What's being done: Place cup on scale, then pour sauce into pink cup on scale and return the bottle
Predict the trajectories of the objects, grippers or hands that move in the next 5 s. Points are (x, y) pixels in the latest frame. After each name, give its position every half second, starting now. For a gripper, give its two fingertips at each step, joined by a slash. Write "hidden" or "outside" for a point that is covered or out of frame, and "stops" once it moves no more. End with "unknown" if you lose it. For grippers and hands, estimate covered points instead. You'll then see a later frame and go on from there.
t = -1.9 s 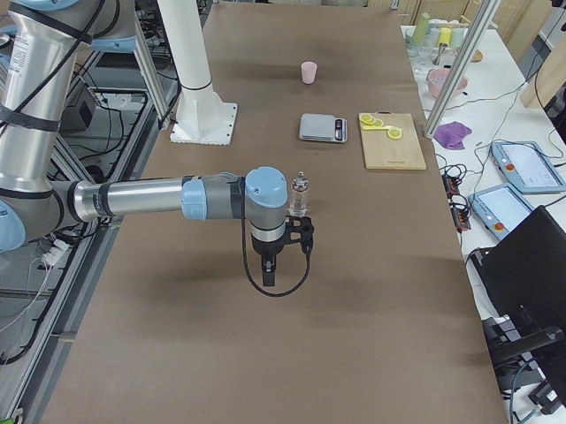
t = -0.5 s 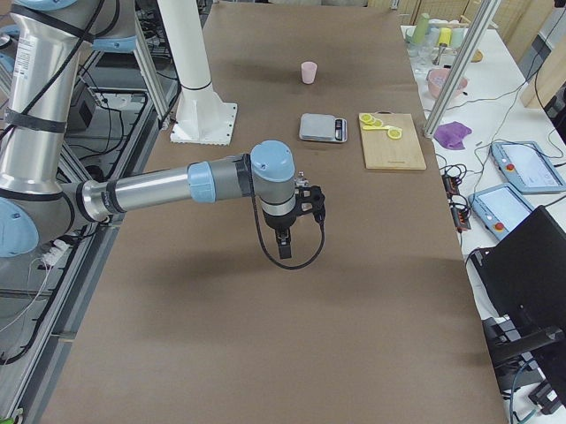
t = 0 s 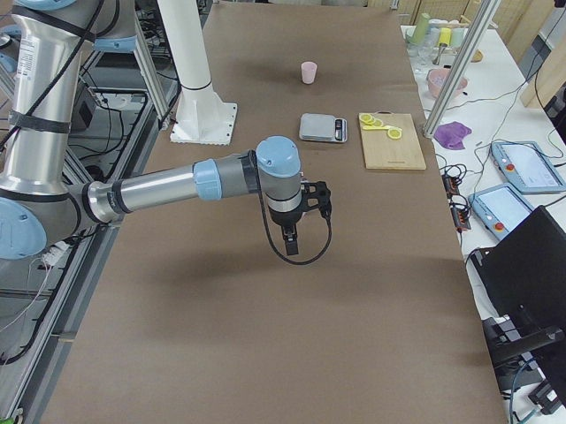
left gripper: (293, 254)/(293, 251) (295, 256)/(294, 252) (296, 258)/(295, 253) (289, 258)/(289, 252) (282, 257)/(282, 251) (279, 257)/(279, 250) stops
right gripper: outside outside outside outside outside (312, 47)/(312, 44) (313, 59)/(313, 57) (312, 64)/(312, 61) (310, 66)/(310, 63) (311, 64)/(311, 61) (312, 62)/(312, 59)

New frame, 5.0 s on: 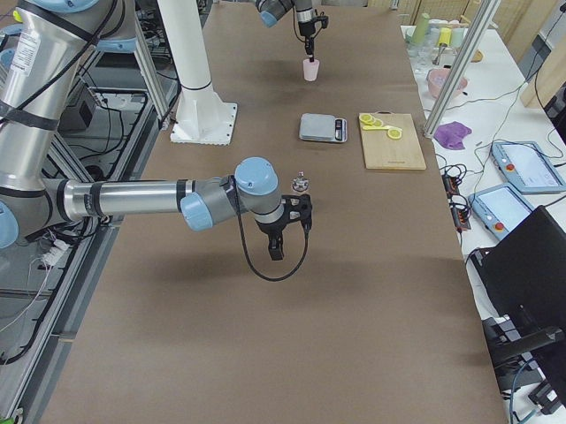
pink cup: (310, 70) (313, 81) (316, 92) (320, 104) (324, 113) stops
right gripper: (312, 62)/(312, 59) (315, 72)/(315, 69) (317, 83)/(317, 80) (321, 95)/(321, 92) (324, 104)/(324, 101) (323, 105)/(323, 101) (323, 106)/(323, 102) (322, 106)/(322, 103) (321, 106)/(321, 103) (321, 105)/(321, 102) (321, 89)/(321, 85)

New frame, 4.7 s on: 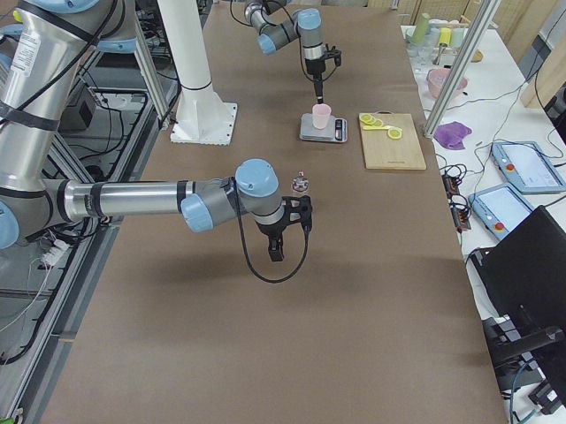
left gripper: (278, 261)/(278, 254) (280, 258)/(280, 251) (282, 255)/(282, 248) (281, 244)/(281, 238) (278, 235)/(278, 228) (273, 229)/(273, 222) (271, 223)/(271, 216) (274, 217)/(276, 211) (277, 211)/(281, 207) (281, 209)/(286, 205) (284, 212)/(289, 207)
right gripper: (320, 104)/(320, 101) (322, 75)/(322, 71) (323, 49)/(323, 45) outside outside outside outside outside outside outside outside

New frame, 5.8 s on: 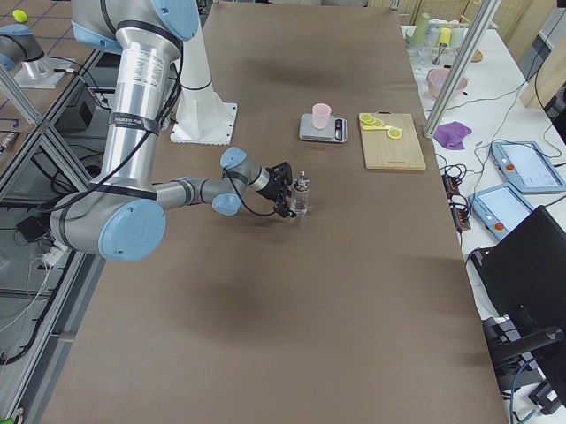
clear glass sauce bottle: (300, 196) (300, 196) (300, 196) (302, 196) (303, 196) (305, 196) (306, 197) (308, 197) (310, 185) (310, 182) (310, 179)
left gripper: (290, 217)/(294, 211) (291, 217)/(296, 211) (293, 217)/(298, 211) (297, 216)/(301, 210) (300, 215)/(305, 208) (304, 214)/(308, 207) (307, 213)/(309, 206) (309, 211)/(311, 205) (313, 198)/(314, 192) (314, 194)/(315, 189) (314, 192)/(315, 186)

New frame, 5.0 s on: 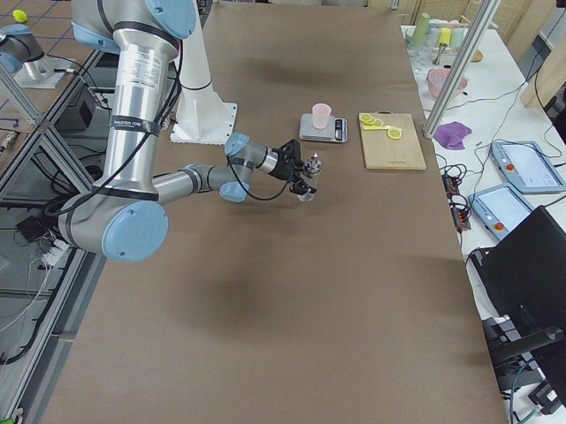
clear glass sauce bottle: (310, 179) (309, 174) (308, 169) (307, 167) (309, 163) (320, 153) (321, 142) (321, 132) (322, 128) stops
left gripper: (314, 192)/(315, 186) (313, 186)/(314, 181) (313, 180)/(314, 176) (313, 178)/(314, 173) (315, 174)/(316, 169) (325, 164)/(324, 159) (326, 153)/(325, 148) (326, 141)/(325, 137) (327, 137)/(326, 133) stops

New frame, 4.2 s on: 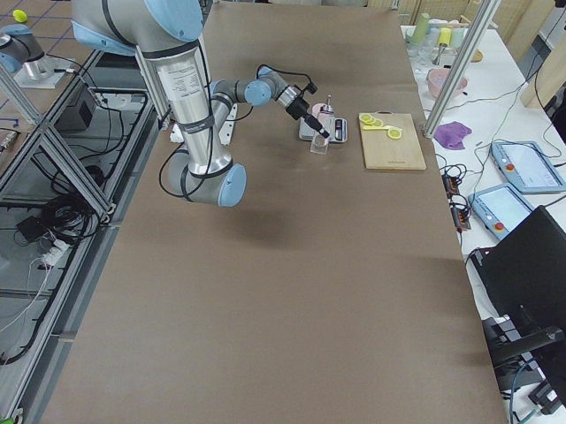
left gripper: (327, 136)/(326, 132) (327, 134)/(326, 131) (326, 133)/(325, 129) (322, 132)/(323, 128) (321, 129)/(323, 124) (320, 126)/(323, 121) (317, 127)/(322, 123) (316, 126)/(321, 122) (315, 126)/(321, 121) (314, 125)/(322, 120) (312, 123)/(321, 117)

